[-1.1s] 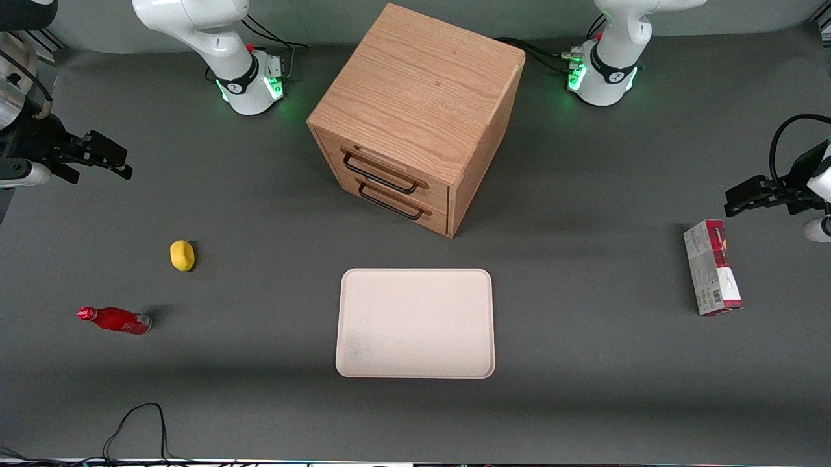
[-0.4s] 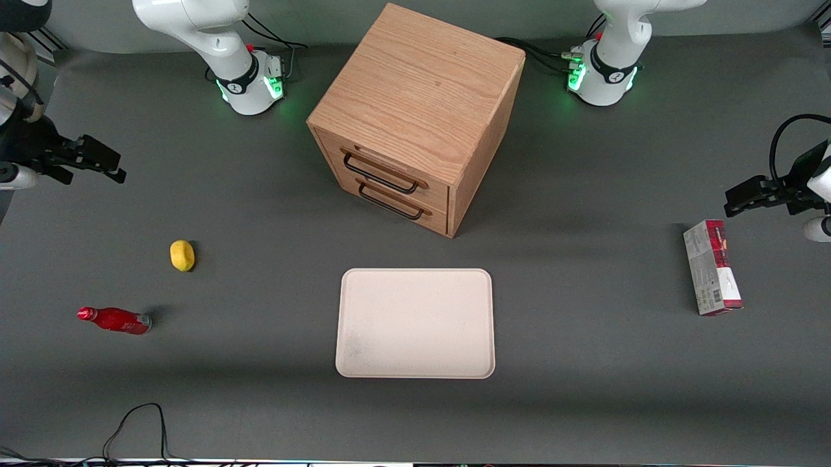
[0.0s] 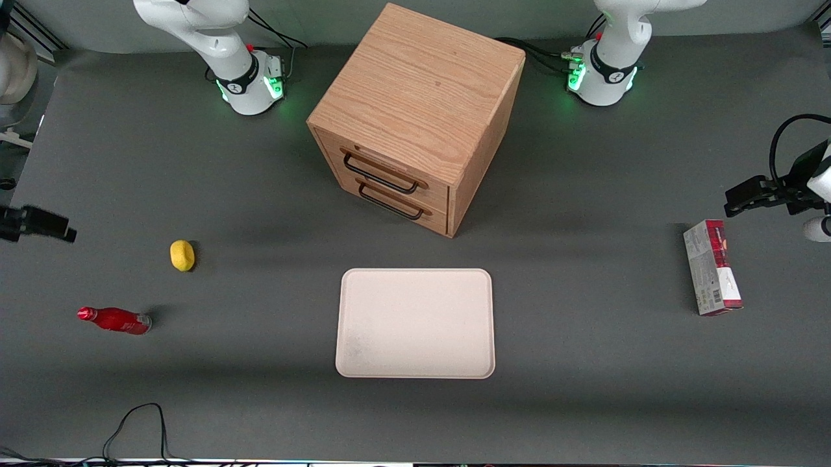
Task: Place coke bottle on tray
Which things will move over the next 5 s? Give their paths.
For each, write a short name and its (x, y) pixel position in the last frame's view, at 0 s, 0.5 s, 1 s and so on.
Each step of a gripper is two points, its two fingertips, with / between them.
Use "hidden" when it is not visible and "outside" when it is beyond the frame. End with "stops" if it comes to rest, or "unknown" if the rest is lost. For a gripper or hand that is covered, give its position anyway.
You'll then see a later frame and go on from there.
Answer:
red coke bottle: (117, 319) (117, 319) (117, 319) (117, 319) (117, 319) (117, 319) (83, 300) (155, 277) (257, 282) (326, 323) (337, 333)
gripper: (23, 237)/(74, 237) (26, 304)/(74, 300) (55, 320)/(96, 313) (76, 316)/(115, 310) (89, 316)/(109, 313) (92, 315)/(105, 313) (47, 297)/(63, 297) (134, 268)/(151, 271) (226, 267)/(243, 270) (324, 315)/(339, 316) (337, 332)/(351, 333)

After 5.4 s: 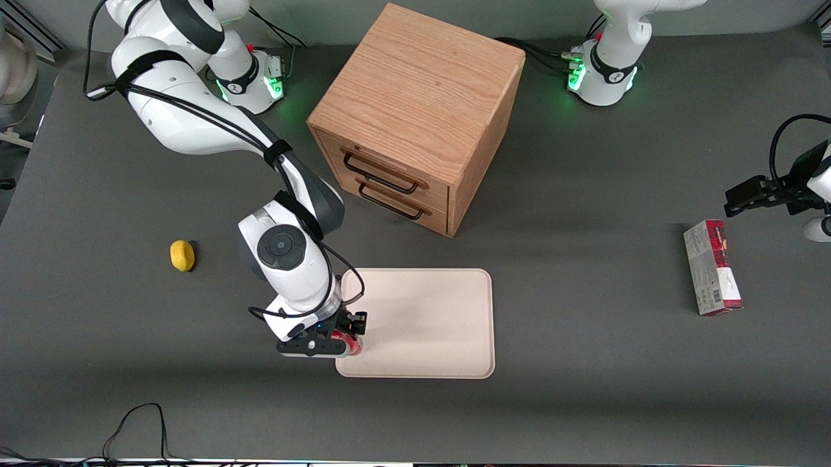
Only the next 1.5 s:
gripper: (332, 336)/(354, 337) (308, 337)/(350, 340) (197, 281)/(245, 282) (113, 207)/(161, 206)

